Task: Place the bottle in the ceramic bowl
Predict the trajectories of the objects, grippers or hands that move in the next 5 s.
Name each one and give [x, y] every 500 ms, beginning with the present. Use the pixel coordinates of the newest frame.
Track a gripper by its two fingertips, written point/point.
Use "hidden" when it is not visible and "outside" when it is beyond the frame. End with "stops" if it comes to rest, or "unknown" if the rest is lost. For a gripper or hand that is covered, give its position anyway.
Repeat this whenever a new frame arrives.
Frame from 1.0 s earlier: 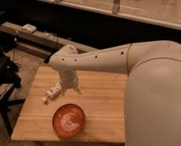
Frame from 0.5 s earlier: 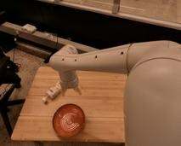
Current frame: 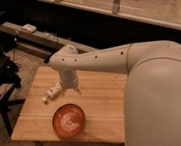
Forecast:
robot's right gripper: [63, 96]/[81, 94] [63, 96]/[81, 94] [63, 96]/[81, 94] [63, 96]/[81, 94] [62, 91]/[79, 88] [57, 89]/[73, 86] [53, 89]/[68, 87] [49, 89]/[65, 87] [48, 90]/[63, 89] stops

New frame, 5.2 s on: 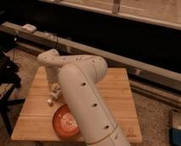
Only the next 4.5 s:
small white bottle: [56, 92] [59, 92] [59, 92] [59, 92] [58, 92] [55, 89] [56, 92] [59, 99] [62, 105] [65, 112]
robot's right gripper: [51, 92]/[65, 91] [54, 92]/[68, 91] [53, 92]/[67, 91] [53, 92]/[66, 92] [58, 92]/[62, 92] [56, 89]/[57, 89] [58, 93]/[59, 92] [62, 99]/[64, 99] [56, 107]/[71, 106] [54, 111]/[76, 110]

